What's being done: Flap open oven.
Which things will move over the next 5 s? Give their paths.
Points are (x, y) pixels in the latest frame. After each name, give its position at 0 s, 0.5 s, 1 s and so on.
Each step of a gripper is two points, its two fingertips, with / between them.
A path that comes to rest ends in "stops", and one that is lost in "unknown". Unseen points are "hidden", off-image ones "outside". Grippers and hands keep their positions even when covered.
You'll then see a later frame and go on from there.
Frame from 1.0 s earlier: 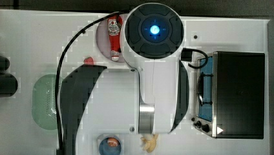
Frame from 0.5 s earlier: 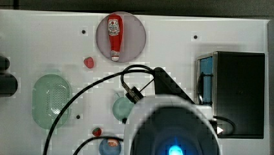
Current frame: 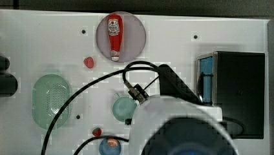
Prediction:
blue oven door with black handle: (205, 88) (205, 88) (205, 88) (205, 88) (205, 88) (205, 88) (205, 88) (205, 88) (205, 88) (195, 88) (184, 87)
gripper: (160, 117)/(145, 99) (158, 114)/(151, 107) (179, 103)/(171, 99) (200, 94)/(192, 92) (214, 94)/(206, 92) (213, 93)/(206, 92) (213, 91)/(205, 90) (212, 92)/(205, 92) (203, 90)/(196, 90) (190, 87)/(183, 88) (171, 89)/(166, 90)

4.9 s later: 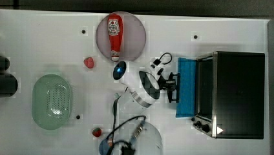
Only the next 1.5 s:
gripper: (174, 88)/(169, 89) (167, 93)/(163, 94) (157, 83)/(152, 81) (139, 69)/(135, 64)

